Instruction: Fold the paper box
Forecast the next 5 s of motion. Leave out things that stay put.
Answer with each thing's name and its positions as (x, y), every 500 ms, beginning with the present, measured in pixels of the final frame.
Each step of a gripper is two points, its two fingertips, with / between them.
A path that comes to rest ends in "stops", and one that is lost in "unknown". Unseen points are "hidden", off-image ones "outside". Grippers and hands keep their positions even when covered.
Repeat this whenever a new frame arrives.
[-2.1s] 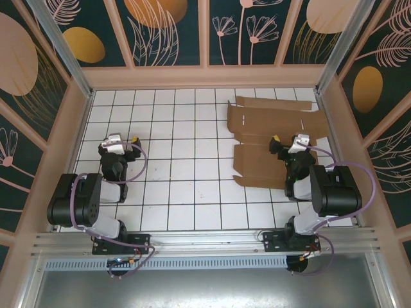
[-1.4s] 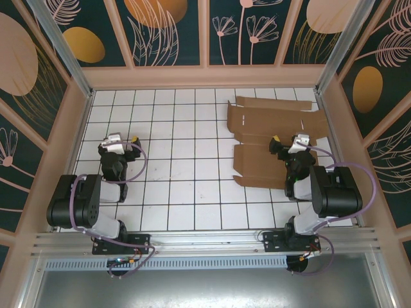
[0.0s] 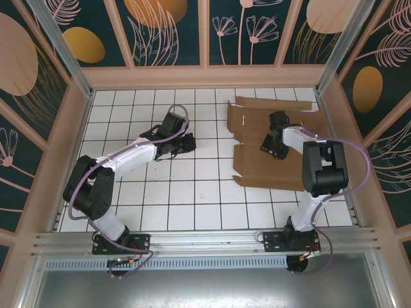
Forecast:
brown cardboard box: (278, 143) (251, 144) (234, 145) (232, 144) (219, 140) (211, 138) stops
robot's left gripper: (192, 145)/(194, 144) (199, 132)/(199, 132) (213, 147)/(213, 147) (217, 154)/(217, 154) (197, 144)/(197, 144) (187, 130)/(193, 128) (201, 142)/(203, 142) (192, 148)/(193, 148) (190, 144)/(191, 143) (190, 142)/(194, 141) (191, 140)/(195, 139)
robot's right gripper: (266, 150)/(277, 154) (234, 151)/(244, 155) (240, 123)/(246, 127) (250, 147)/(254, 149) (225, 155)/(232, 158) (226, 122)/(237, 127) (254, 132)/(265, 138) (242, 146)/(250, 149) (236, 162)/(244, 165) (238, 140)/(255, 147) (256, 142)/(273, 152)

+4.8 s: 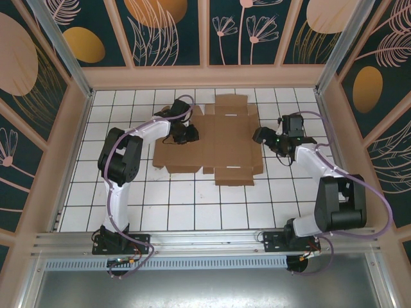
brown cardboard box: (210, 140) (211, 140) (211, 140) (211, 143) (211, 143) (211, 141) (211, 143) (211, 144) (211, 146) stops
robot's left gripper: (192, 140)/(196, 139) (192, 142)/(195, 141) (192, 142)/(195, 141) (192, 143)/(195, 142) (192, 151)/(194, 151) (198, 126)/(207, 122) (218, 109)/(229, 102) (229, 103)/(240, 96) (222, 115)/(233, 109) (196, 148)/(202, 145) (189, 157)/(194, 155)
robot's right gripper: (256, 137)/(272, 146) (254, 146)/(270, 155) (253, 145)/(267, 154) (252, 147)/(258, 152) (253, 153)/(254, 153) (255, 140)/(256, 140) (256, 131)/(257, 131) (252, 133)/(254, 132) (253, 139)/(254, 139) (254, 152)/(255, 152) (255, 151)/(256, 151)

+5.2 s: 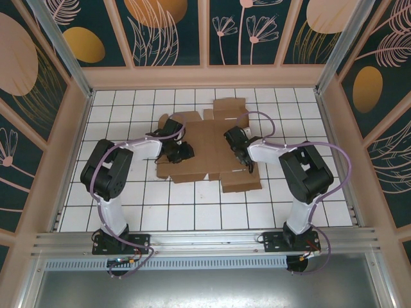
brown cardboard box: (210, 146) (210, 142) (206, 140) (209, 142) (211, 142) (216, 141) (208, 139) (205, 139) (204, 138) (201, 140) (197, 142)
robot's left gripper: (187, 158)/(192, 156) (189, 157)/(191, 157) (203, 157)/(204, 156) (207, 159)/(208, 158) (202, 158)/(203, 158) (189, 156)/(190, 155) (185, 145)/(192, 142) (185, 140)/(189, 139) (179, 146)/(179, 146) (188, 162)/(188, 162) (208, 150)/(210, 150)
robot's right gripper: (254, 152)/(254, 151) (249, 139)/(250, 139) (228, 135)/(229, 135) (210, 143)/(211, 143) (220, 136)/(221, 136) (261, 142)/(262, 142) (243, 152)/(251, 152) (241, 142)/(250, 143) (228, 158)/(228, 158) (226, 137)/(226, 137) (213, 128)/(218, 128)

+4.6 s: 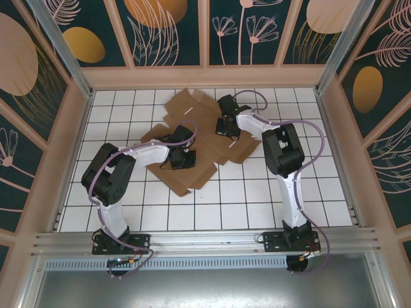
brown cardboard box: (200, 141) (197, 142) (193, 144) (195, 150) (203, 155) (205, 157) (207, 156) (208, 155) stops
robot's left gripper: (192, 165)/(192, 165) (204, 141)/(206, 140) (186, 144)/(186, 144) (185, 160)/(185, 160) (199, 165)/(199, 165) (198, 140)/(198, 140) (201, 144)/(201, 144) (203, 143)/(203, 143) (204, 143)/(204, 143) stops
robot's right gripper: (223, 133)/(224, 134) (216, 125)/(222, 126) (221, 139)/(226, 140) (215, 157)/(219, 157) (226, 156)/(231, 156) (230, 127)/(238, 129) (252, 117)/(261, 123) (263, 122)/(276, 131) (254, 126)/(265, 134) (249, 129)/(253, 132) (252, 130)/(258, 132)

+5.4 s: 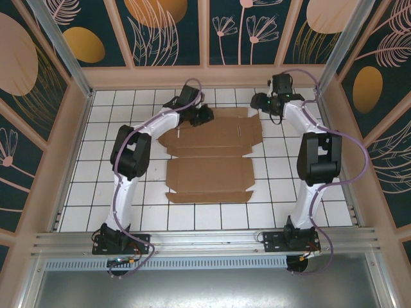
robot's right gripper: (254, 104)/(266, 107) (238, 104)/(248, 109) (235, 102)/(245, 107) (234, 104)/(243, 109) (218, 102)/(227, 105) (224, 106)/(232, 109) (237, 94)/(246, 99) (235, 100)/(244, 105) (235, 101)/(244, 106) (229, 103)/(236, 107) (223, 105)/(231, 109)

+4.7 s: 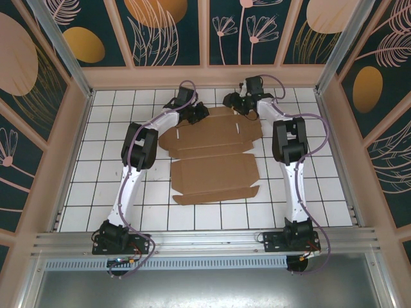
robot's left gripper: (206, 115)/(208, 114) (207, 115)/(209, 113) (199, 128)/(202, 126) (196, 140)/(198, 138) (196, 140)/(197, 139) (196, 140)/(197, 139) stops
robot's right gripper: (224, 103)/(232, 108) (232, 109)/(240, 113) (258, 109)/(266, 113) (255, 118)/(261, 121) (255, 128)/(257, 129) (254, 129)/(260, 133) (249, 133)/(253, 136) (250, 128)/(252, 130) (243, 126)/(245, 127) (237, 126)/(240, 127) (236, 125)/(241, 126)

